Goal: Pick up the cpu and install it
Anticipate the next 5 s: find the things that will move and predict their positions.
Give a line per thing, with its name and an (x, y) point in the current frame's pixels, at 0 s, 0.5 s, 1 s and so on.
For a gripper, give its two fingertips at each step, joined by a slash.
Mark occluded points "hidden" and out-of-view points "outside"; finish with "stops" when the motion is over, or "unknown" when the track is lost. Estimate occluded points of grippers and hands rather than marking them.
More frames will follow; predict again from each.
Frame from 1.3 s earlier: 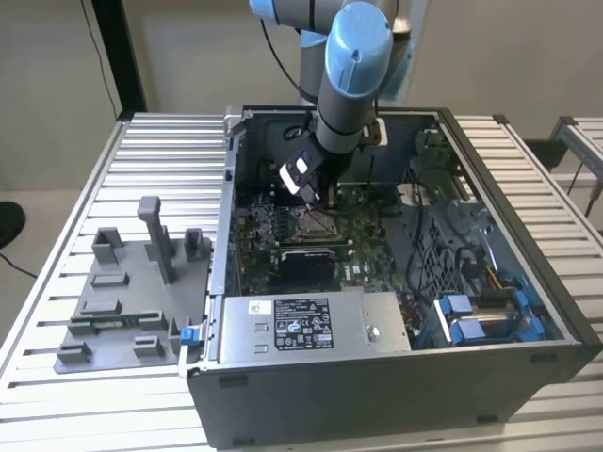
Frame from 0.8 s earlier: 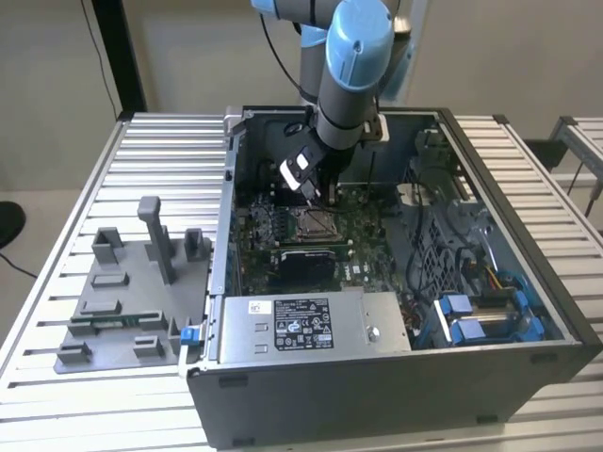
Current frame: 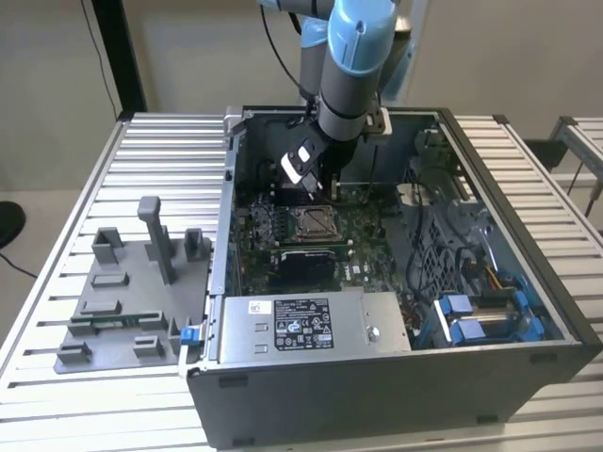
gripper: (301, 172)/(301, 172) (303, 170)/(303, 170) (306, 168)/(306, 168) (309, 166)/(309, 166) (311, 166)/(311, 166) (312, 168)/(312, 168) (312, 172)/(312, 172) (313, 175)/(313, 175) (313, 179)/(313, 179) (313, 184)/(313, 184) (313, 188)/(313, 188)

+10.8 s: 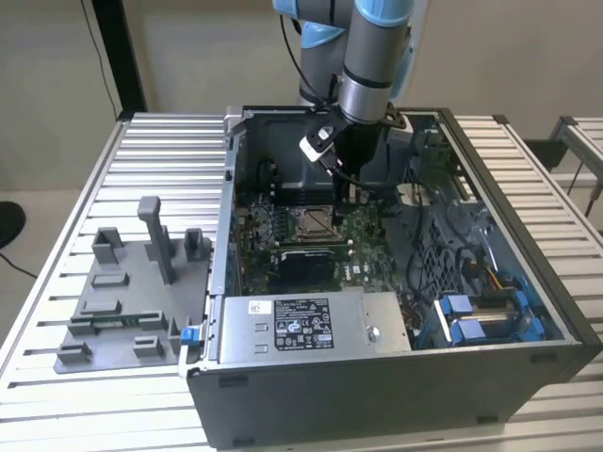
gripper: (316, 197)/(316, 197) (312, 198)/(312, 198) (312, 200)/(312, 200) (311, 201)/(311, 201) (309, 201)/(309, 201) (305, 201)/(305, 201) (301, 201)/(301, 201) stops

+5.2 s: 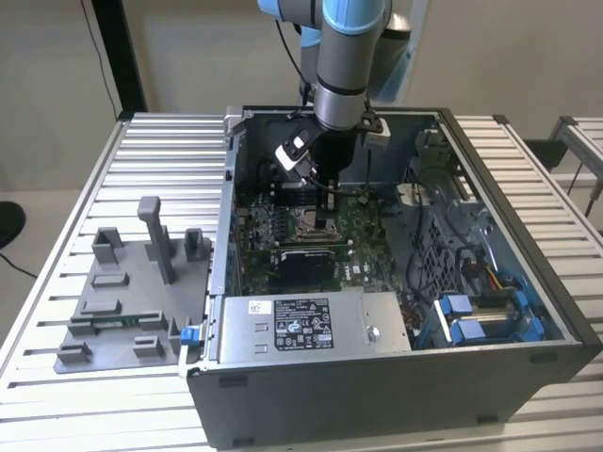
gripper: (297, 200)/(297, 200) (295, 200)/(295, 200) (289, 199)/(289, 199) (285, 200)/(285, 200) (284, 200)/(284, 200) (285, 200)/(285, 200) (287, 199)/(287, 199) (288, 197)/(288, 197) (288, 195)/(288, 195) (292, 196)/(292, 196) (300, 196)/(300, 196)

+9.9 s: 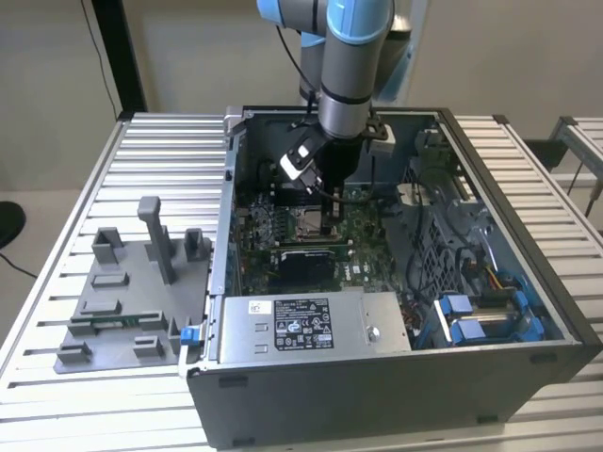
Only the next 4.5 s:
gripper: (302, 205)/(302, 205) (300, 206)/(300, 206) (298, 207)/(298, 207) (297, 208)/(297, 208) (296, 208)/(296, 208) (295, 209)/(295, 209) stops

